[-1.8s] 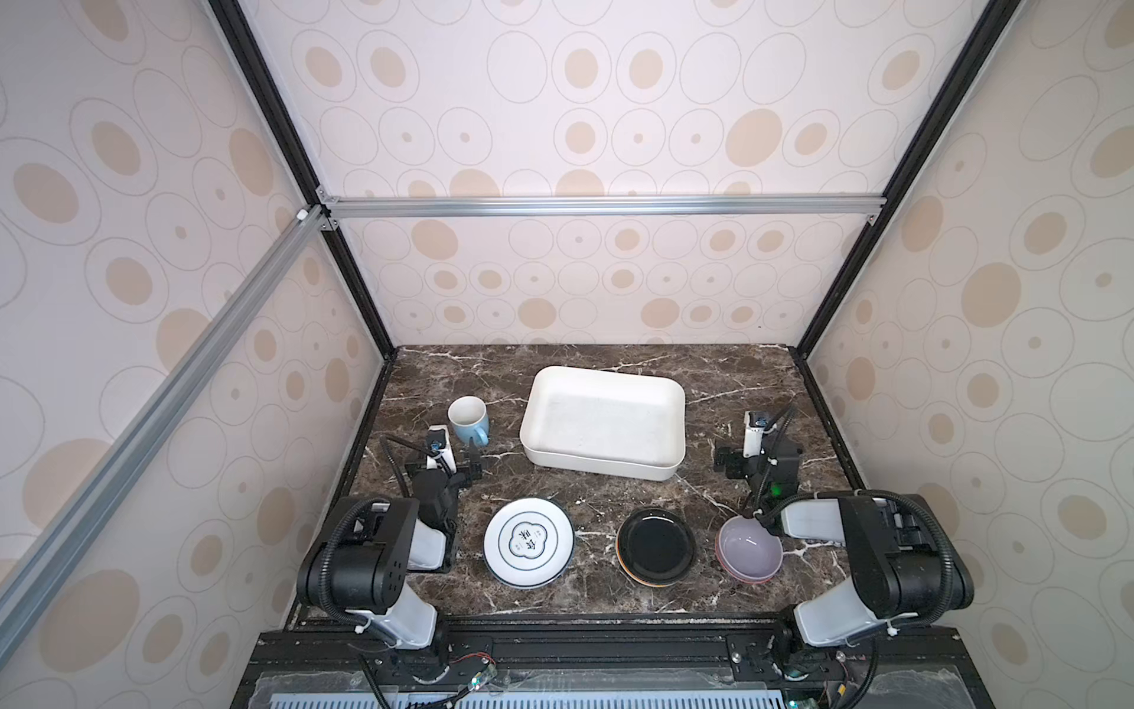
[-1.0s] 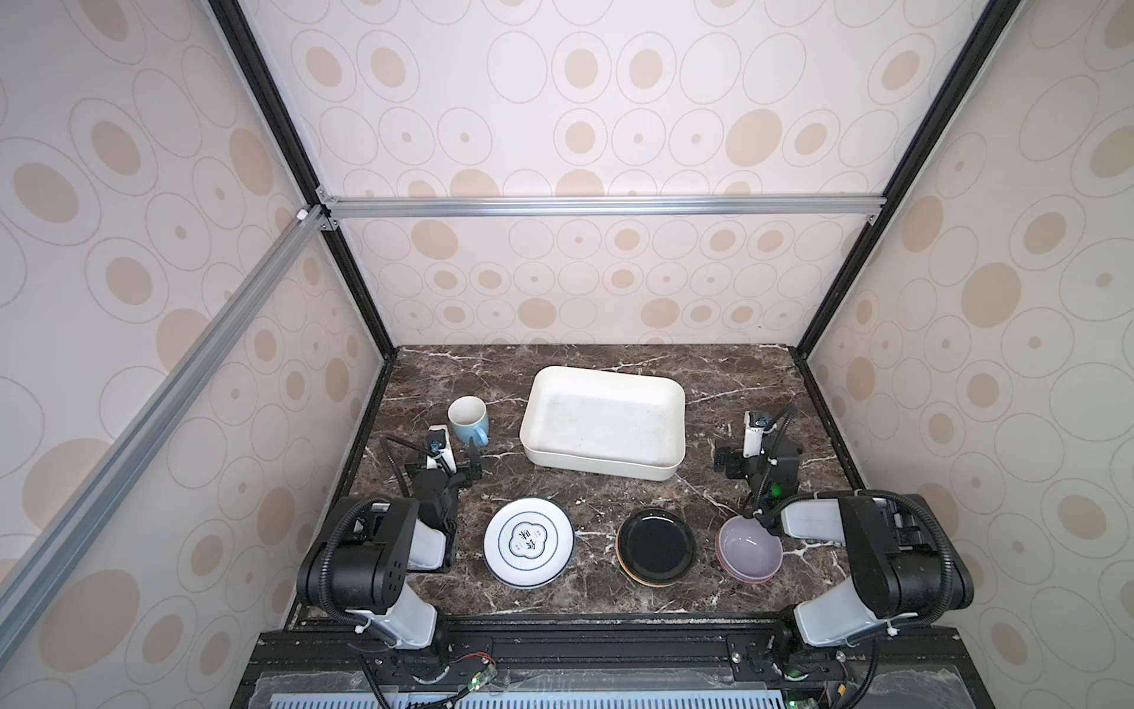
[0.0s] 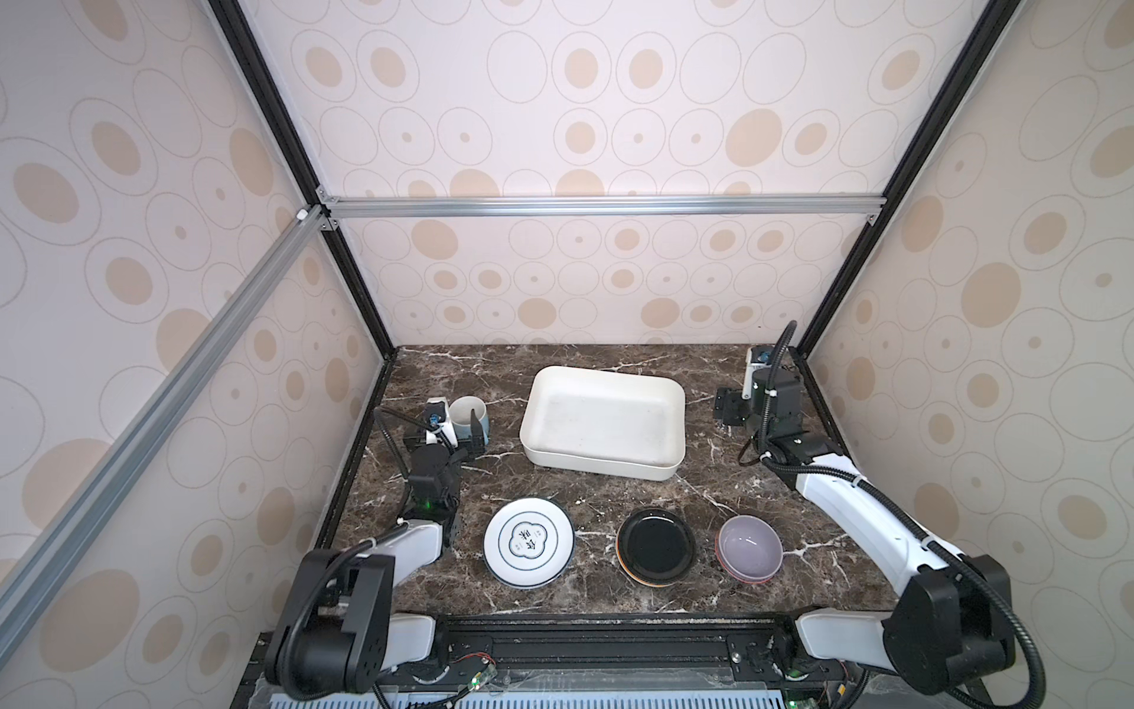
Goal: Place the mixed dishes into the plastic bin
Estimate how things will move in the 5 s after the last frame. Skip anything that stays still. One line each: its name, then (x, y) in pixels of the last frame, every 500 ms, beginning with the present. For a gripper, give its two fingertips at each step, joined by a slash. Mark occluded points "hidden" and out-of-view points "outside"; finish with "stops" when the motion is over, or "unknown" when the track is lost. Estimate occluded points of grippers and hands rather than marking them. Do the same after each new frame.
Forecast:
white plate with black rings: (528, 541) (528, 541) (528, 541) (528, 541) (532, 539) (536, 535) (541, 525) (561, 455) (565, 427) stops
robot's left gripper: (427, 415)/(474, 412) (472, 439)/(510, 433) (483, 503)/(518, 494) (486, 529)/(518, 518) (491, 533)/(514, 525) (492, 530)/(517, 523) (486, 513)/(514, 504) (472, 491)/(508, 480) (475, 483)/(520, 472) (470, 487)/(513, 475) (475, 519)/(509, 507)
robot's right gripper: (723, 385)/(766, 387) (612, 475)/(637, 466) (570, 519)/(591, 511) (555, 527)/(573, 521) (558, 523)/(565, 521) (563, 513)/(566, 512) (568, 504)/(569, 504) (588, 437)/(589, 437) (605, 388)/(606, 389) (589, 402)/(598, 406) (590, 411)/(606, 414)

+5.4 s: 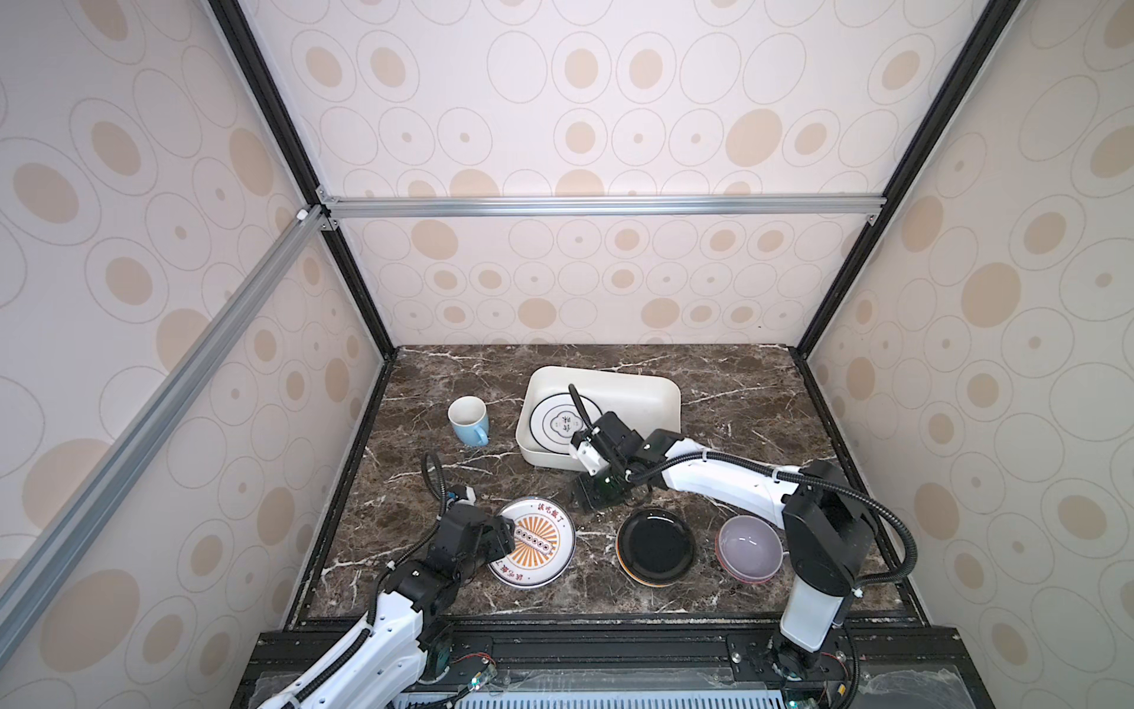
plate with orange sunburst: (530, 541) (538, 541) (546, 542) (548, 538) (552, 532) stops
robot's left gripper: (485, 536)/(514, 525) (496, 536)/(517, 528) (502, 542)/(520, 535) (497, 537)/(517, 530) (501, 537)/(519, 531) (514, 534)/(531, 529) (521, 534)/(537, 530) (516, 541)/(533, 536) stops
robot's right gripper: (565, 505)/(583, 500) (569, 521)/(587, 517) (576, 521)/(580, 520) (579, 516)/(582, 516) (580, 509)/(582, 509) (588, 501)/(589, 501) stops

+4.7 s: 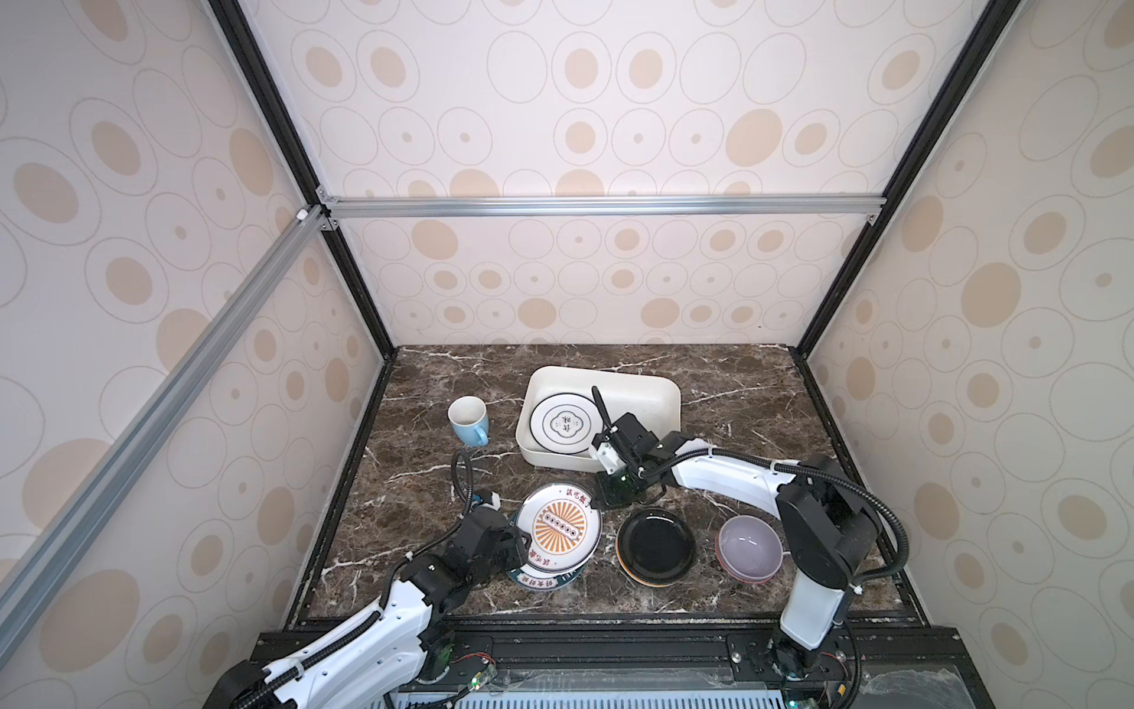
plate with orange sunburst: (558, 526) (558, 526) (558, 526) (562, 526) (567, 526) (572, 522) (576, 521) (565, 471) (567, 417) (567, 418) (568, 426)
robot's left gripper: (512, 544)/(530, 539) (514, 541)/(532, 536) (515, 540)/(533, 535) (519, 537)/(537, 533) (524, 535)/(542, 530) (528, 531)/(546, 527) (506, 523)/(539, 517) (495, 500)/(536, 493) (491, 465)/(534, 459) stops
robot's right gripper: (590, 503)/(591, 503) (589, 503)/(590, 503) (589, 503)/(590, 503) (587, 503)/(594, 502) (593, 504)/(597, 503) (596, 496)/(597, 496) (603, 497)/(604, 497) (595, 444)/(596, 444) (597, 384)/(598, 384) (592, 402)/(595, 403) (587, 408)/(606, 412)

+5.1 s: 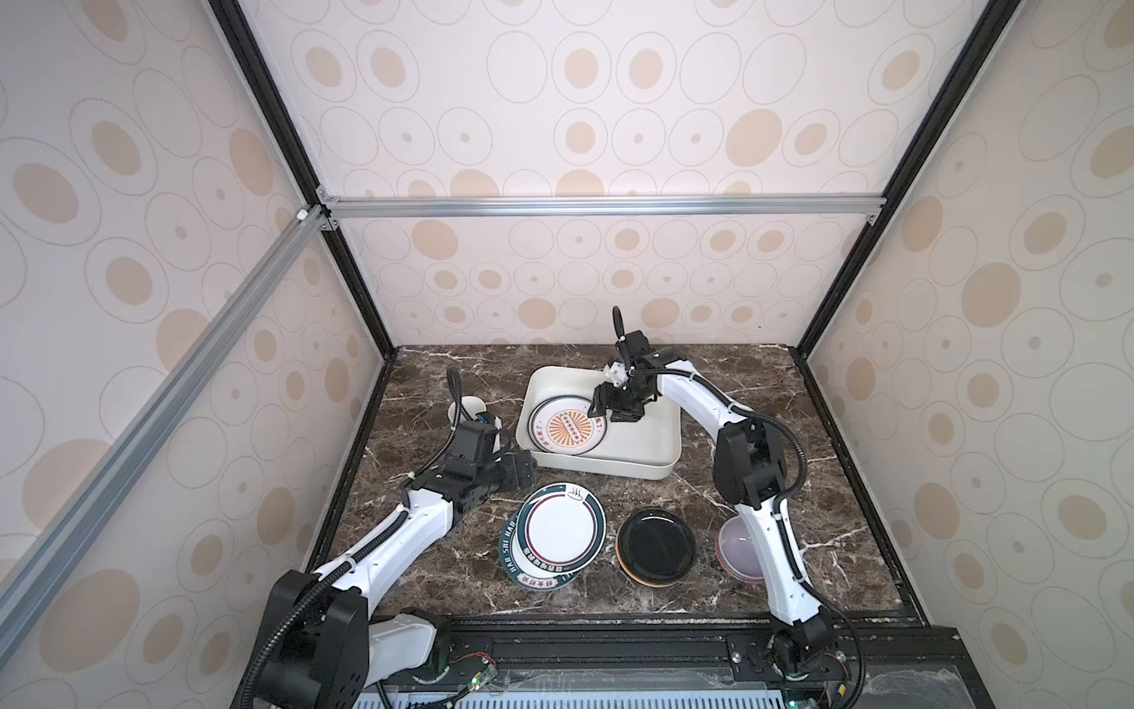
plate with green and red rings: (560, 528) (560, 528) (560, 528) (560, 528) (560, 528) (557, 515) (561, 452) (565, 422) stops
robot's left gripper: (494, 470)/(535, 464) (493, 474)/(535, 468) (508, 508)/(546, 504) (511, 539)/(547, 534) (516, 542)/(551, 537) (504, 520)/(546, 514) (492, 492)/(537, 486) (485, 463)/(529, 456) (490, 465)/(532, 458) (492, 464)/(534, 458) (487, 481)/(529, 474)
robot's right gripper: (588, 411)/(608, 415) (582, 419)/(603, 421) (590, 449)/(612, 448) (590, 508)/(609, 506) (586, 510)/(592, 509) (584, 496)/(584, 496) (590, 439)/(591, 439) (594, 402)/(595, 402) (590, 405)/(598, 407) (593, 418)/(610, 420) (588, 428)/(606, 428)

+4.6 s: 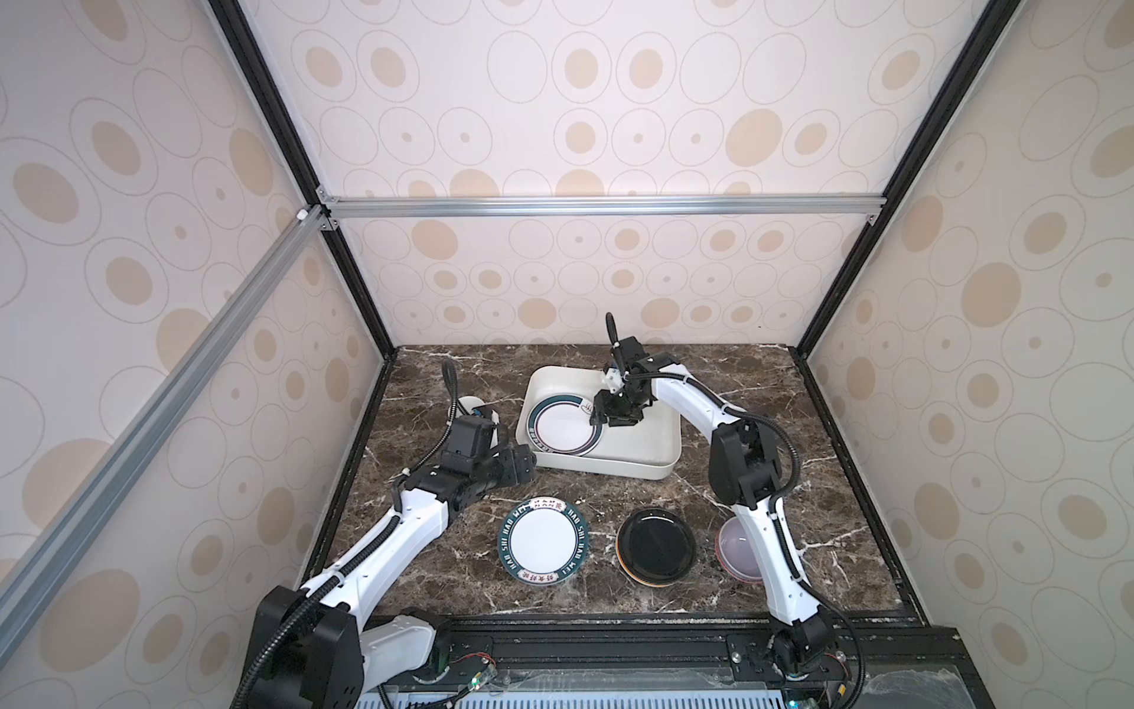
plate with lettered teal rim: (544, 541) (544, 540) (544, 539) (544, 538) (544, 537) (542, 539) (540, 542) (537, 544) (536, 541) (540, 485) (550, 444)
robot's left gripper: (492, 466)/(534, 459) (486, 494)/(527, 485) (500, 535)/(538, 527) (498, 545)/(535, 535) (498, 547)/(535, 538) (500, 547)/(537, 537) (501, 546)/(537, 537) (499, 545)/(537, 536) (493, 521)/(534, 512) (483, 480)/(528, 470) (482, 440)/(527, 431)
robot's right gripper: (589, 418)/(606, 420) (594, 431)/(612, 431) (581, 491)/(600, 487) (575, 511)/(592, 508) (565, 509)/(581, 507) (562, 514)/(577, 511) (566, 536)/(576, 534) (570, 534)/(573, 534) (570, 525)/(571, 525) (573, 480)/(574, 480) (597, 404)/(598, 404)

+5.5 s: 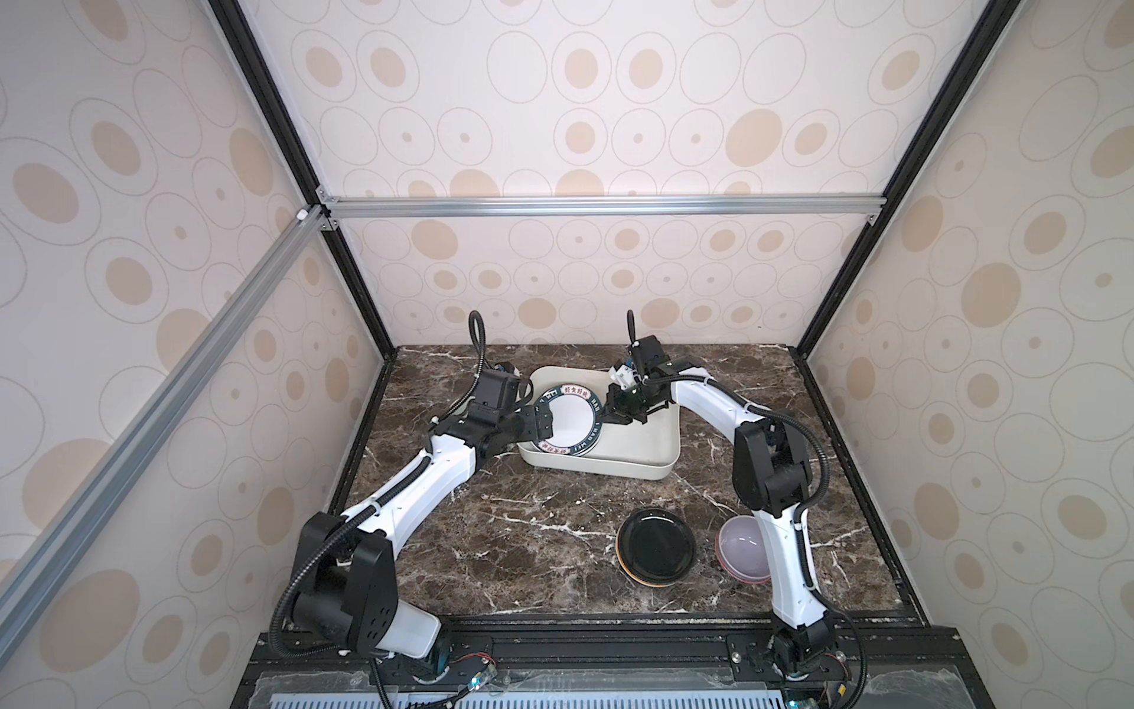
purple bowl: (749, 549) (749, 549) (749, 549) (749, 549) (749, 549) (749, 549) (749, 549) (748, 549) (737, 544) (713, 527) (702, 516)
robot's left gripper: (506, 421)/(549, 416) (513, 418)/(555, 414) (513, 415)/(555, 411) (513, 423)/(554, 420) (508, 448)/(550, 446) (535, 482)/(576, 484) (578, 475)/(618, 485) (579, 474)/(620, 486) (575, 475)/(615, 488) (560, 471)/(601, 481) (554, 468)/(596, 477)
robot's right gripper: (597, 415)/(598, 416) (592, 416)/(605, 420) (586, 415)/(602, 418) (597, 427)/(613, 428) (637, 454)/(656, 454) (688, 492)/(710, 491) (747, 528)/(780, 537) (748, 537)/(781, 551) (738, 549)/(764, 561) (712, 522)/(734, 531) (715, 505)/(730, 510)

